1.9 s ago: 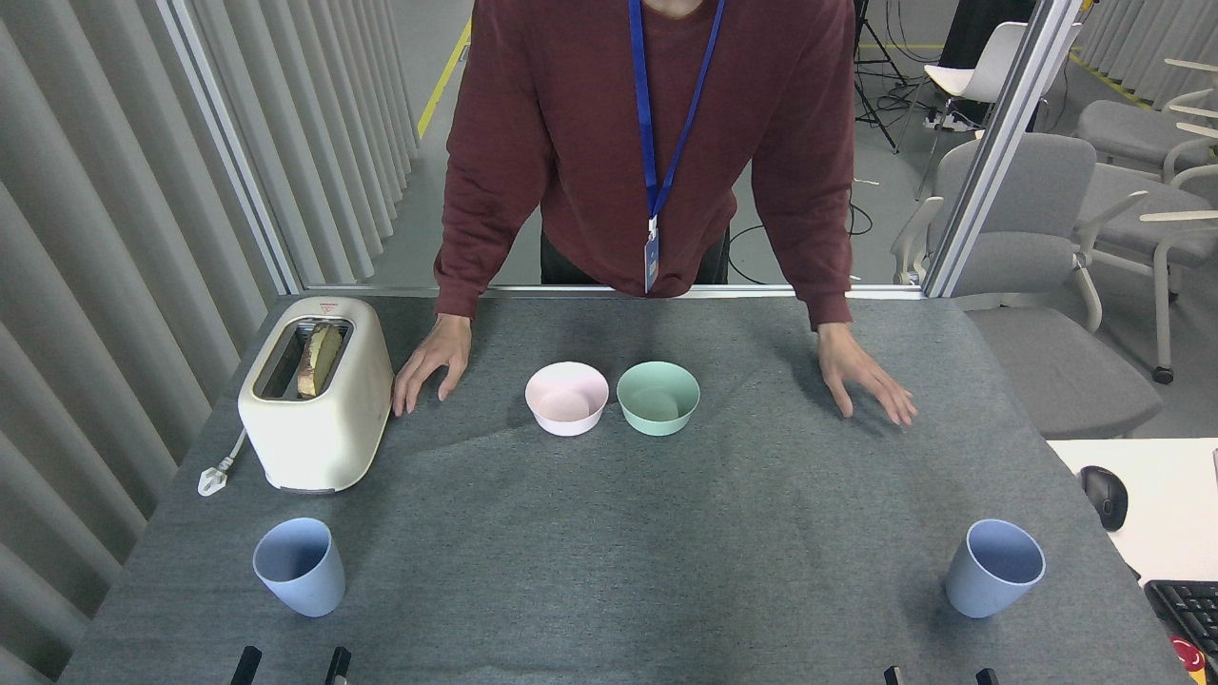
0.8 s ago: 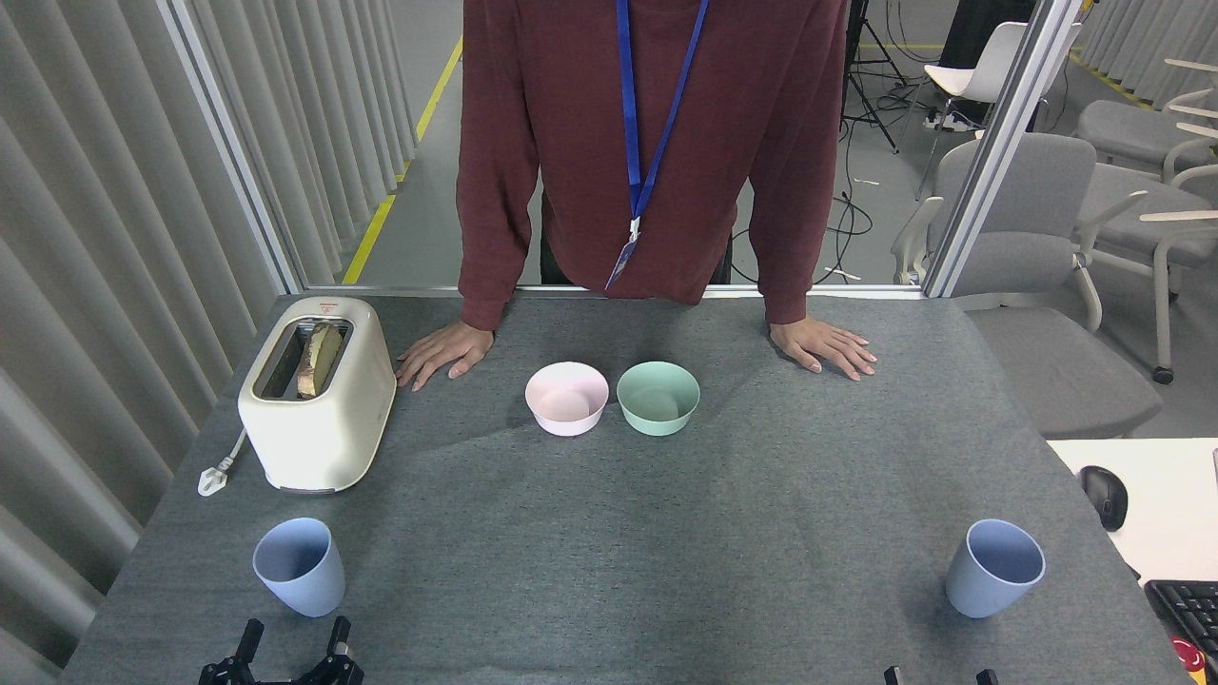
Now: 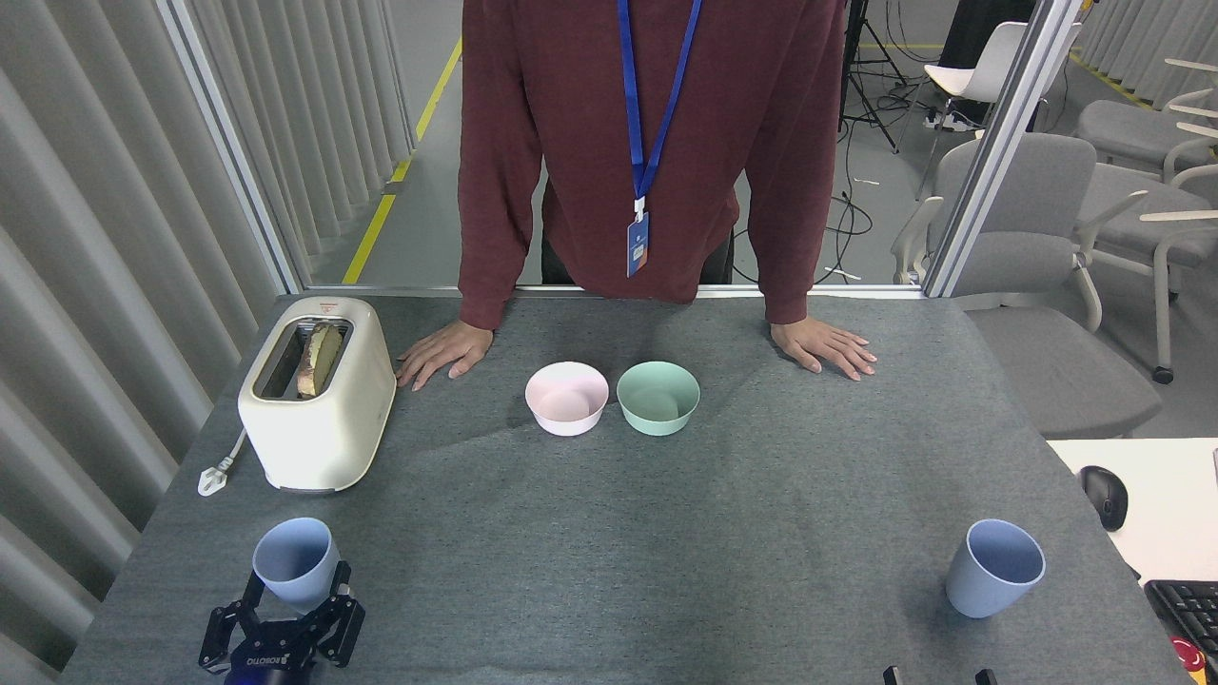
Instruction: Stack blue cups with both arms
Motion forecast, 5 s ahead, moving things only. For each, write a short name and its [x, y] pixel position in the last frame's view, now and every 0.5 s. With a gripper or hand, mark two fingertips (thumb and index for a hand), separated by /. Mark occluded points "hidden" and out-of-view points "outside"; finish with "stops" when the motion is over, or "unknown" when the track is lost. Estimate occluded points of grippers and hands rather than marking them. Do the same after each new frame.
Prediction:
blue cup: [299, 563] [316, 552] [450, 576] [591, 610] [640, 607] [627, 601] [635, 616] [638, 631] stops
hand on the left: [451, 375]/[415, 388] [578, 180]/[578, 190] outside outside [735, 139]/[737, 148] [749, 170]/[744, 182] [766, 159]/[760, 169] [781, 166]/[776, 176] [808, 226]/[805, 239] [896, 246]/[890, 258] [975, 278]/[963, 289]
hand on the right: [818, 369]/[856, 379] [762, 205]/[762, 214] outside outside outside [915, 181]/[919, 190] [935, 176]/[940, 187] [953, 182]/[958, 193] [990, 212]/[985, 225] [1023, 131]/[991, 147] [1125, 235]/[1108, 254]
robot's left gripper: [258, 564]/[335, 557] [302, 540]/[338, 538] [401, 539]/[434, 549] [589, 584]/[619, 612] [633, 580]/[665, 606] [598, 571]/[657, 617] [596, 566]/[659, 615] [589, 562]/[652, 614] [478, 503]/[544, 531] [261, 540]/[336, 532] [243, 565]/[320, 565]
robot's right gripper: [985, 666]/[898, 664] [984, 665]/[897, 663] [973, 656]/[887, 656] [977, 650]/[890, 651] [978, 649]/[891, 650] [978, 647]/[891, 647] [978, 643]/[891, 643] [974, 632]/[887, 633] [973, 629]/[886, 631] [1007, 643]/[916, 635] [1019, 656]/[927, 644]

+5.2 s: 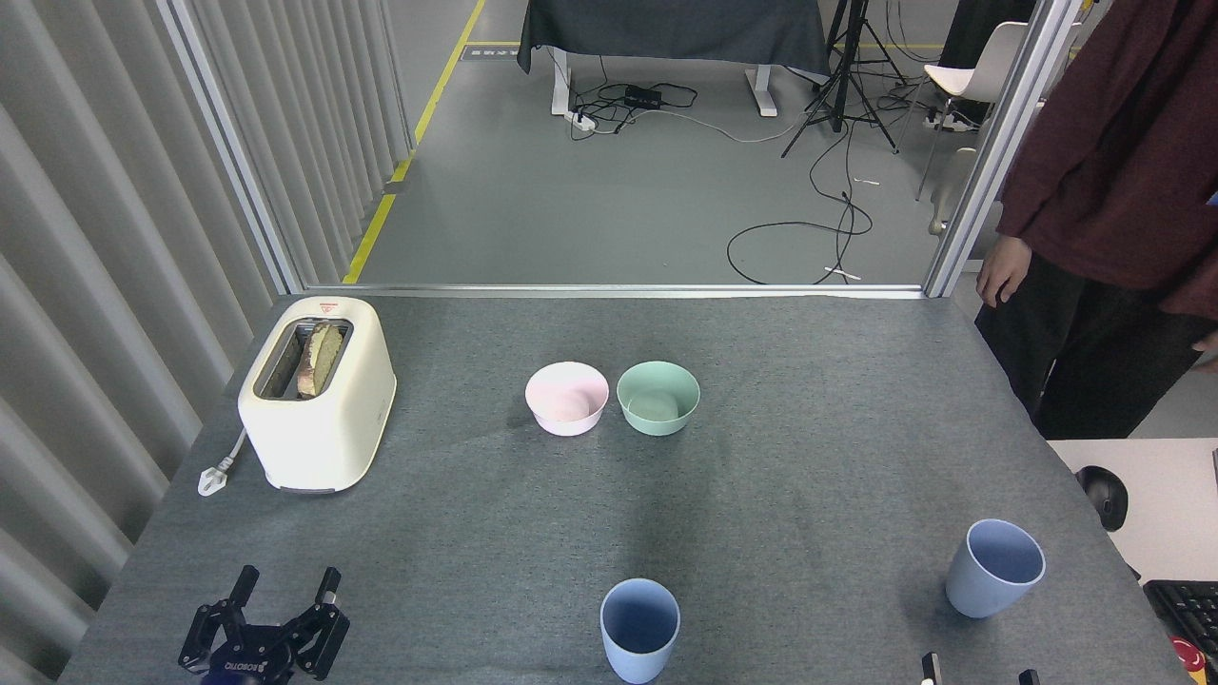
blue cup: [993, 567] [994, 567] [997, 566] [981, 563] [930, 555] [824, 526] [654, 516] [640, 565] [648, 578] [643, 600] [639, 609]
hand on the left: [1007, 297]/[992, 306] [1051, 380]/[1033, 391] [1057, 394]/[1039, 405] [1049, 393]/[1028, 404] [1041, 392]/[1020, 399] [1036, 398]/[1015, 400] stops
robot's left gripper: [250, 564]/[325, 564] [251, 561]/[327, 562] [252, 564]/[327, 565] [252, 563]/[327, 563] [252, 563]/[327, 563] [257, 571]/[331, 571] [256, 587]/[331, 588] stops
robot's right gripper: [1029, 666]/[937, 651] [1051, 625]/[962, 607] [1050, 582]/[966, 566] [1038, 567]/[963, 550] [968, 543]/[920, 539] [858, 491]/[808, 500] [661, 487]/[612, 506] [648, 540]/[600, 564] [658, 554]/[611, 576] [697, 550]/[619, 585] [716, 509]/[634, 540]

